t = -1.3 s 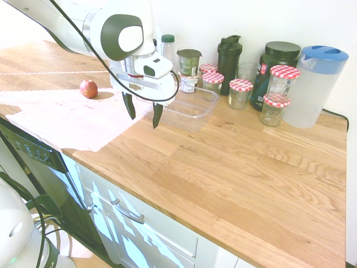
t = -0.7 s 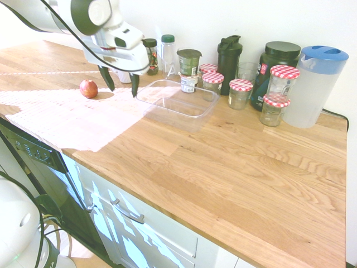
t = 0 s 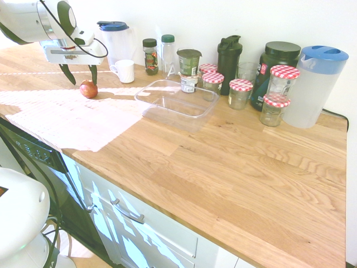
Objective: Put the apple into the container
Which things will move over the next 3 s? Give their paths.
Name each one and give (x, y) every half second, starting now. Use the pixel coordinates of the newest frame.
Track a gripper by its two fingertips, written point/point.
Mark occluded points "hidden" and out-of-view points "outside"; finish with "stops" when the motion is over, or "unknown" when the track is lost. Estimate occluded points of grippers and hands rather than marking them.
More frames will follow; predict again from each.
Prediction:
red apple: (89, 89) (90, 89) (91, 87) (105, 74) (162, 72) (166, 88) (170, 104)
gripper: (96, 83)/(77, 82) (102, 87)/(84, 87) (102, 91)/(86, 91) (108, 69)/(93, 67) (178, 81)/(162, 77) (182, 105)/(167, 99) (180, 109)/(166, 104)

